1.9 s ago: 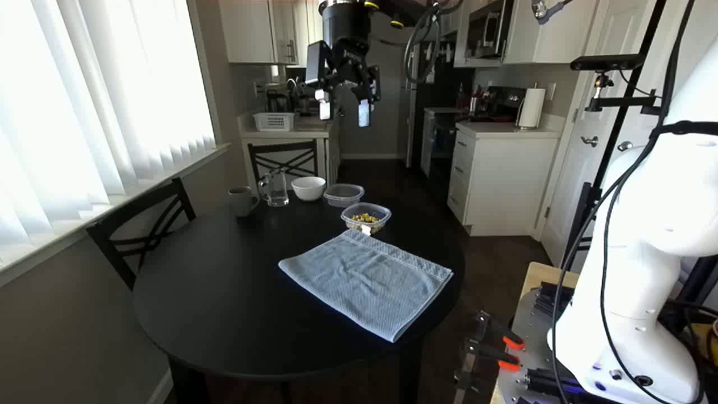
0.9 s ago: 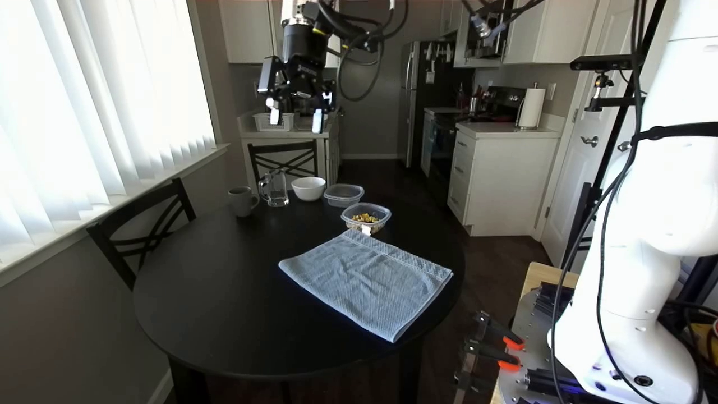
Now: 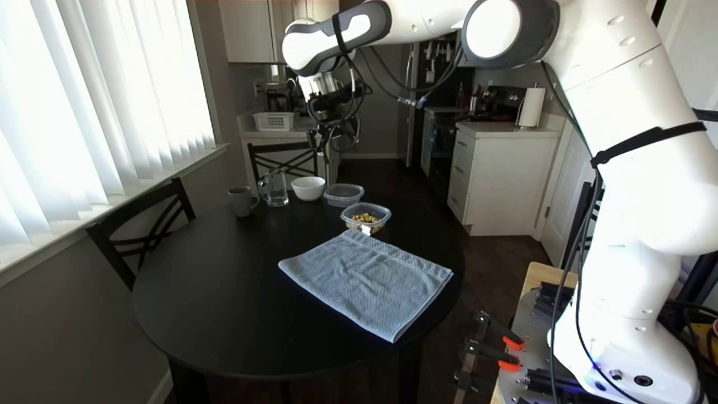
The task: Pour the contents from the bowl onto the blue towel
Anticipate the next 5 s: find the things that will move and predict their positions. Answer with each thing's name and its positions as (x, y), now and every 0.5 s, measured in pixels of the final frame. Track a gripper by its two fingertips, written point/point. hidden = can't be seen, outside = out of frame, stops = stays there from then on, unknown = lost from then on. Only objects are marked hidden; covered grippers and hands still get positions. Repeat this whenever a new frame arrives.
gripper: (355, 152)/(329, 163) (356, 154)/(330, 166) (362, 166)/(341, 179) (375, 199)/(359, 213) (371, 210)/(360, 225) (368, 213)/(360, 227) (364, 217)/(356, 229) (364, 223)/(356, 233) (361, 226)/(357, 231) (359, 224)/(358, 225) (359, 205)/(358, 206)

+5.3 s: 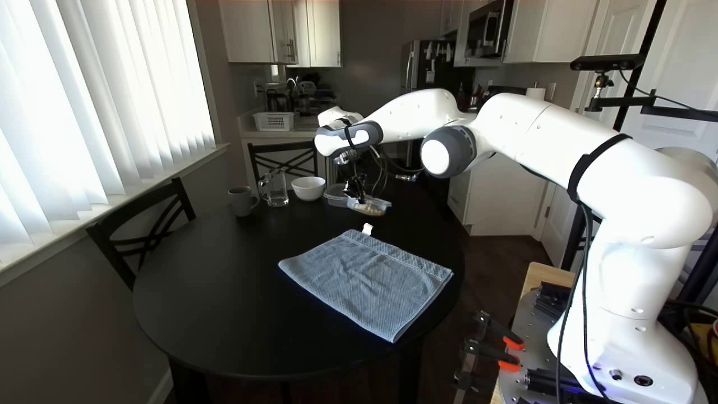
clear plastic bowl: (369, 205) (368, 220) (369, 226) (371, 220) (377, 217) (395, 223) (402, 225) (407, 228) (416, 229) stops
gold-wrapped candies: (368, 210) (369, 225) (370, 234) (372, 231) (379, 231) (399, 241) (405, 250) (405, 262) (401, 274) stops
gripper: (364, 202)/(363, 203) (361, 216)/(360, 217) (342, 228)/(340, 229) (338, 219)/(335, 220) (361, 204)/(359, 205) (376, 210)/(374, 210) (382, 214)/(380, 214) (386, 217)/(384, 217) (394, 218)/(392, 219) (402, 223)/(401, 224) (402, 217)/(401, 218)

